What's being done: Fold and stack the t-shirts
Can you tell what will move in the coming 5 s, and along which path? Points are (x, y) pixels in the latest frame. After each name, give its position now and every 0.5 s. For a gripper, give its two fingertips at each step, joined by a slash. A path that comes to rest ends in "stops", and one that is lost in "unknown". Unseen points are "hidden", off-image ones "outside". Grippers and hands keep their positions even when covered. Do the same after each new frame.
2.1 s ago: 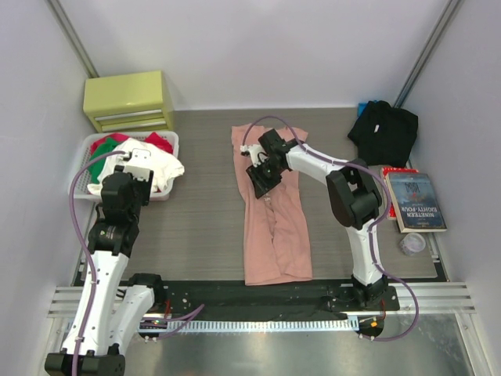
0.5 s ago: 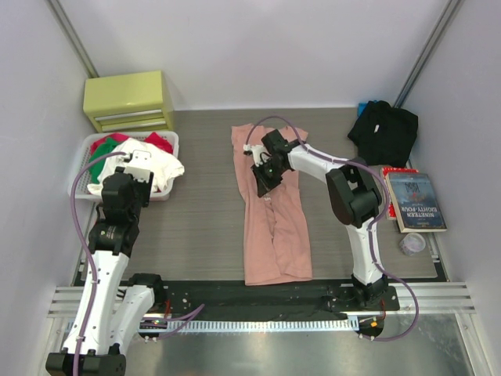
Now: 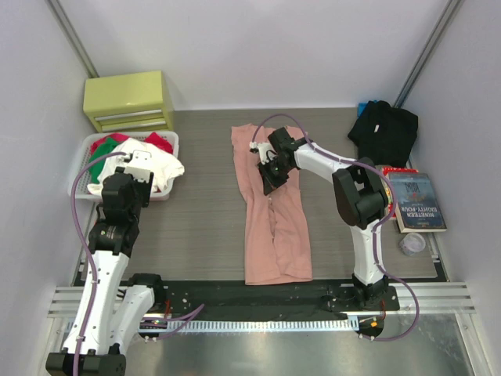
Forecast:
robot's left gripper: (127, 182)/(141, 185) (127, 183)/(142, 185) (145, 189)/(145, 189) (152, 197)/(152, 197) (152, 198)/(152, 198) (152, 197)/(152, 197) (152, 199)/(152, 199) (152, 201)/(153, 201) (151, 201)/(152, 201) (152, 201)/(152, 201) (167, 206)/(170, 208)
robot's right gripper: (266, 193)/(266, 193) (266, 198)/(275, 192) (276, 178)/(276, 178) (270, 193)/(276, 190) (273, 193)/(273, 193) (268, 194)/(268, 194) (264, 194)/(264, 194) (274, 187)/(274, 187) (282, 190)/(282, 190) (289, 187)/(290, 187) (302, 183)/(311, 179)

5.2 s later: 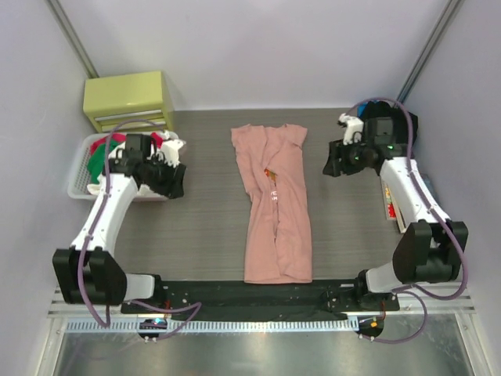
pink t-shirt: (276, 203) (276, 203) (276, 203) (276, 203) (276, 203) (276, 203) (276, 203) (275, 202) (274, 197) (272, 192) (272, 192)
robot's left gripper: (173, 189)/(184, 194) (216, 183)/(220, 180) (221, 199)/(231, 196) (218, 208)/(230, 213) (224, 220)/(236, 221) (229, 194)/(229, 194) (235, 185)/(235, 185) (245, 181)/(245, 181) (249, 171)/(249, 171) (233, 162)/(233, 162) (225, 175)/(225, 175)
robot's right gripper: (323, 172)/(335, 169) (323, 168)/(331, 171) (316, 174)/(325, 176) (313, 199)/(324, 197) (311, 212)/(320, 211) (314, 199)/(314, 199) (292, 194)/(292, 194) (285, 186)/(285, 186) (272, 173)/(272, 173) (270, 169)/(270, 169) (280, 176)/(280, 176)

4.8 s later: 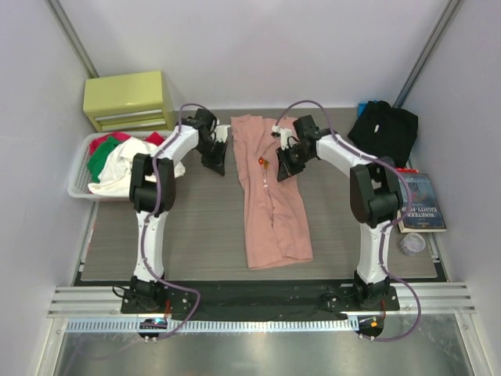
robot's left gripper: (225, 174)/(225, 174) (229, 195)/(237, 199) (244, 223)/(250, 228) (251, 230)/(251, 230) (247, 236)/(247, 236) (244, 236)/(244, 236) (211, 182)/(211, 182) (212, 163)/(212, 163) (224, 155)/(229, 154) (230, 176)/(236, 171) (230, 209)/(236, 202)
robot's right gripper: (279, 180)/(279, 180) (290, 195)/(297, 190) (292, 216)/(300, 211) (287, 218)/(287, 218) (287, 232)/(287, 232) (285, 232)/(285, 232) (308, 188)/(308, 188) (331, 155)/(343, 155) (311, 145)/(317, 148) (300, 158)/(305, 162) (300, 186)/(306, 190)

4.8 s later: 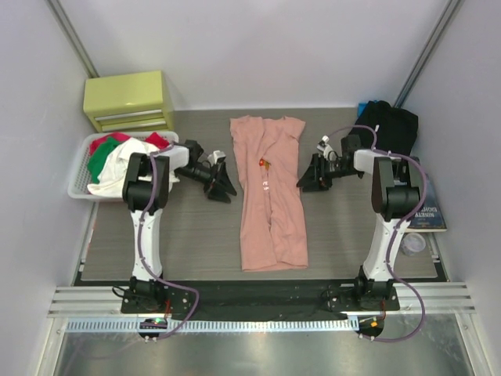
robot's left gripper: (232, 201)/(237, 194) (230, 214)/(239, 211) (233, 216)/(245, 211) (241, 218)/(248, 214) (248, 221)/(248, 221) (238, 230)/(249, 226) (221, 210)/(239, 215) (128, 150)/(161, 152) (135, 165)/(166, 167) (137, 169)/(167, 171) (133, 170)/(163, 171)
robot's right gripper: (297, 185)/(303, 189) (302, 199)/(308, 202) (303, 213)/(309, 215) (295, 219)/(301, 221) (295, 221)/(295, 221) (296, 218)/(303, 221) (300, 213)/(308, 212) (294, 220)/(303, 219) (298, 221)/(307, 210) (292, 246)/(296, 232) (279, 267)/(279, 255)

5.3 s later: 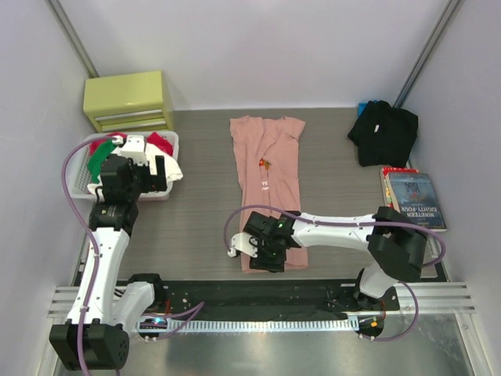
pink t-shirt: (271, 193) (270, 193) (269, 193) (269, 193) (269, 186) (268, 177) (268, 171) (269, 168) stops
robot's right gripper: (273, 271)/(273, 257) (270, 272)/(270, 257) (266, 261)/(266, 261) (266, 260)/(266, 260) (265, 244)/(265, 244) (265, 209)/(265, 209) (270, 190)/(270, 190) (272, 180)/(272, 180) (274, 173)/(274, 173) (266, 174)/(266, 174) (263, 181)/(269, 165)

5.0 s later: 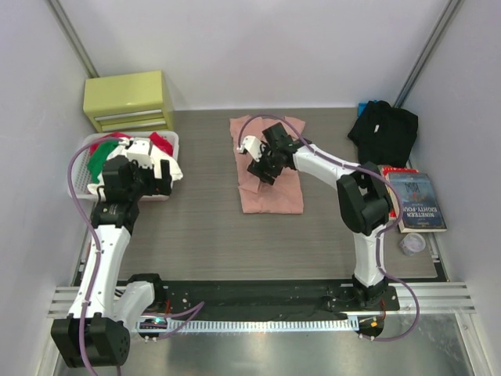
robot's left gripper: (141, 173)/(170, 177) (143, 175)/(172, 178) (143, 175)/(172, 178) (143, 175)/(172, 179) (143, 176)/(172, 179) (144, 177)/(173, 181) (147, 179)/(175, 183) (148, 179)/(176, 184) (148, 179)/(176, 184) (149, 180)/(176, 184) (157, 178)/(183, 183)
robot's right gripper: (263, 181)/(269, 165) (270, 167)/(270, 167) (270, 208)/(270, 208) (261, 189)/(261, 189) (260, 188)/(260, 188) (252, 169)/(252, 169) (260, 160)/(260, 160) (266, 174)/(266, 174) (265, 185)/(265, 185) (287, 153)/(287, 153) (290, 162)/(290, 162)

